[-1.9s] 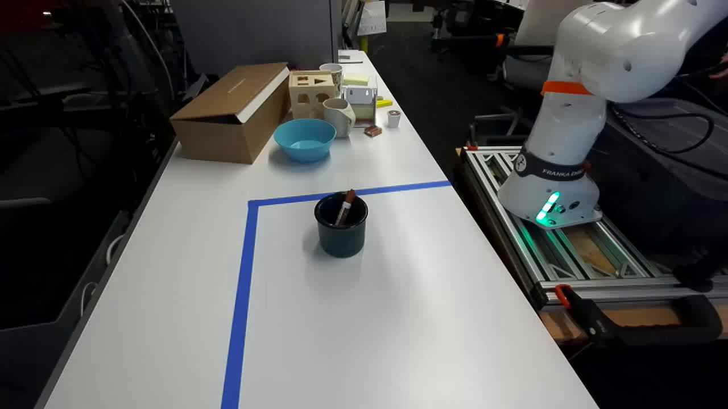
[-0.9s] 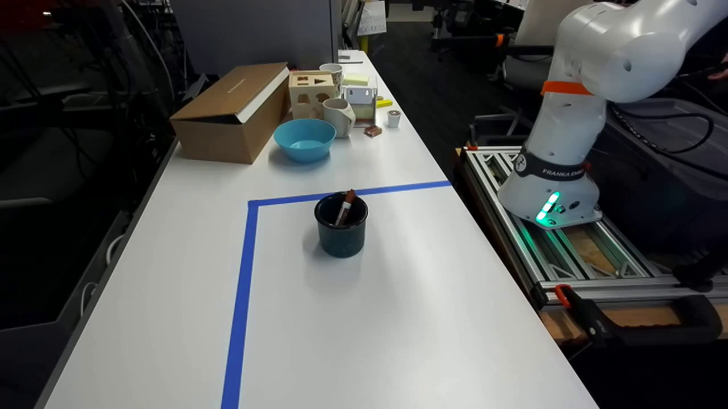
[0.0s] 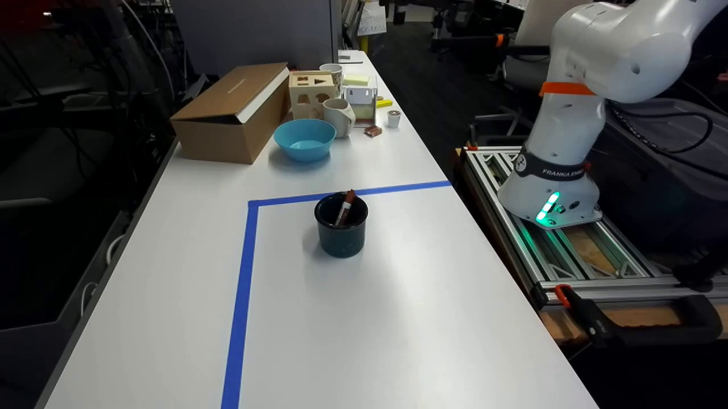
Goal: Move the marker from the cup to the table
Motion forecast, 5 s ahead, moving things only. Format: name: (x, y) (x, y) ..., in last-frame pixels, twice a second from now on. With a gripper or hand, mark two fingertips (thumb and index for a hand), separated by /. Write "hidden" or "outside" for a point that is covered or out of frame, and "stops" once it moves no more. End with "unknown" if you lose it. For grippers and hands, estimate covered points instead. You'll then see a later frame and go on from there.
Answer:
gripper: (383, 4)/(397, 23) (350, 31)/(372, 49) (333, 51)/(360, 69) (333, 58)/(360, 75) (317, 78)/(348, 96) (295, 125)/(331, 141) (295, 171)/(334, 182) (306, 185)/(346, 192) (312, 185)/(350, 192) (320, 193)/(356, 201) (332, 199)/(351, 204)

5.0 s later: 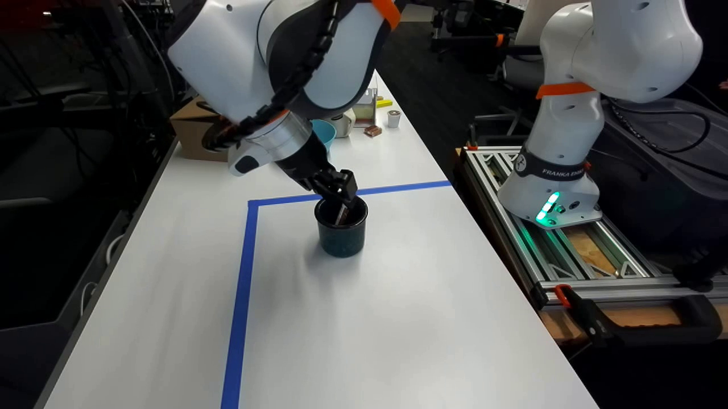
red-capped marker: (342, 214) (342, 214) (343, 214) (343, 214) (344, 212) (344, 209) (342, 205) (340, 198) (340, 175) (342, 149) (337, 134)
gripper: (332, 199)/(351, 204) (340, 201)/(351, 204) (341, 201)/(355, 205) (342, 201)/(357, 205) (345, 200)/(360, 203) (350, 200)/(357, 201) (346, 197)/(353, 199) (338, 179)/(346, 181) (339, 151)/(347, 154) (350, 125)/(357, 129) (343, 116)/(349, 120)

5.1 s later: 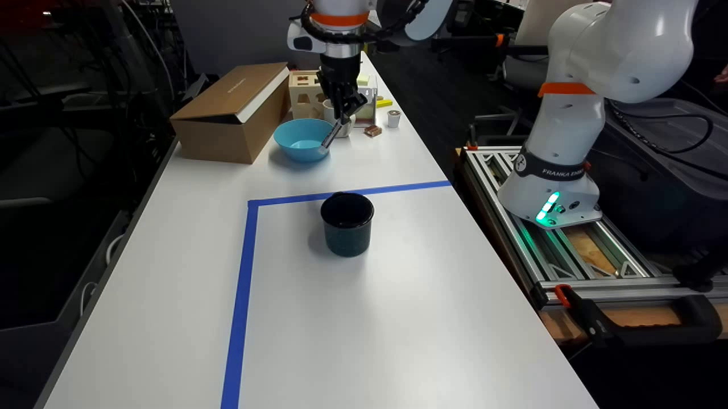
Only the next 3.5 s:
red-capped marker: (333, 133) (311, 151) (303, 177) (303, 202) (302, 215) stops
human hand: (722, 75)/(714, 81) outside outside outside outside outside (721, 75)/(714, 82) (705, 69)/(698, 78)
gripper: (338, 117)/(344, 122) (319, 135)/(324, 139) (311, 163)/(316, 168) (313, 196)/(318, 200) (315, 198)/(328, 208) (316, 188)/(339, 207) (325, 161)/(350, 178) (330, 136)/(353, 157)

